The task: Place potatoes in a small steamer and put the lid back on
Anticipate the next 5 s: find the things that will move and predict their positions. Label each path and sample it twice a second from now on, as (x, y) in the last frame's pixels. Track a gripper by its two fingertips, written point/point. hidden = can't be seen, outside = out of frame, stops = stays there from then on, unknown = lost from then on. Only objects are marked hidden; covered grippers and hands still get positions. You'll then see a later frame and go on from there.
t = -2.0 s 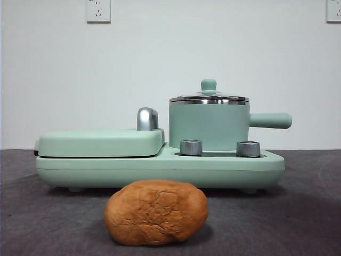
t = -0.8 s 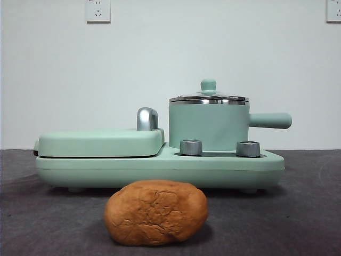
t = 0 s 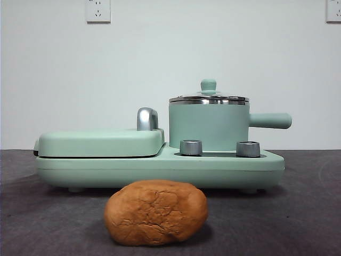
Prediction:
glass lid with green knob: (209, 94) (209, 94) (209, 94) (209, 94) (209, 94) (209, 94) (209, 94) (209, 94) (208, 94) (208, 93) (207, 87)
left gripper: outside outside outside (75, 16)/(94, 1) (143, 29)/(162, 16) (189, 48)/(210, 39) (204, 69)/(223, 63) (204, 85)/(225, 81) (208, 89)/(219, 86) (209, 89)/(218, 87) (208, 81)/(217, 79)

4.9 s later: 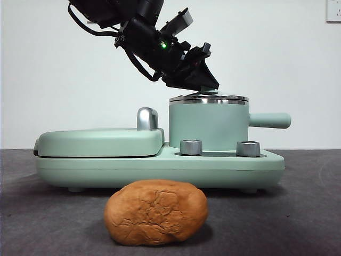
brown potato: (156, 213) (156, 213) (156, 213) (156, 213) (156, 213) (156, 213) (156, 213) (156, 213) (155, 214) (187, 184) (235, 95)
glass lid with green knob: (208, 93) (202, 60) (177, 18) (141, 14) (106, 2) (61, 12) (48, 14) stops
left gripper: (209, 89)/(218, 87) (202, 52)/(212, 49) (177, 3)/(187, 0) (144, 0)/(155, 0) outside outside outside outside outside outside outside
right gripper: outside outside outside outside (323, 47)/(335, 56) (264, 81)/(274, 89) (198, 122)/(206, 124) (162, 161)/(170, 159) (160, 214)/(170, 201) (202, 193)/(211, 182) (242, 95)/(264, 93)

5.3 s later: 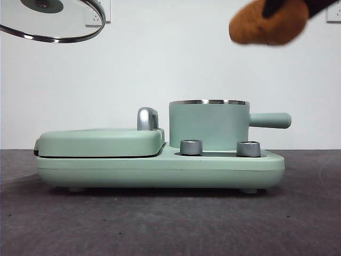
brown potato: (269, 21) (237, 35) (211, 74) (204, 95) hidden hidden hidden hidden hidden hidden hidden
glass lid with green knob: (46, 13) (46, 13) (46, 13) (45, 13) (45, 13) (45, 13) (45, 14) (45, 14) (49, 12) (84, 12) (127, 37)
right gripper: (266, 15)/(300, 20) (233, 33)/(261, 35) (207, 75)/(230, 74) (202, 105)/(221, 102) (205, 116)/(221, 112) (204, 115)/(220, 111) (215, 63)/(234, 64) outside outside outside outside

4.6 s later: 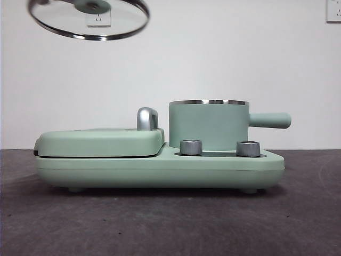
glass lid with green knob: (90, 12) (133, 41) (169, 52) (192, 61) (202, 77) (205, 87) (206, 91) (206, 92) (207, 92) (208, 93) (209, 94)
left gripper: outside (147, 34)/(156, 31) (172, 41)/(181, 37) (193, 52)/(202, 48) (203, 70)/(211, 67) (206, 82)/(215, 78) (207, 86)/(216, 83) (208, 88)/(217, 86) (208, 87)/(217, 85) (209, 87)/(219, 85) (210, 89)/(220, 87)

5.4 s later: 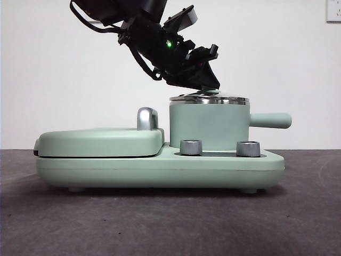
left gripper: (210, 89)/(220, 87) (206, 89)/(222, 87) (194, 67)/(217, 59) (157, 39)/(183, 24) (97, 40)/(125, 21) (41, 44)/(73, 21) (29, 44)/(44, 32) (29, 43)/(33, 39) (28, 44)/(32, 39) outside outside

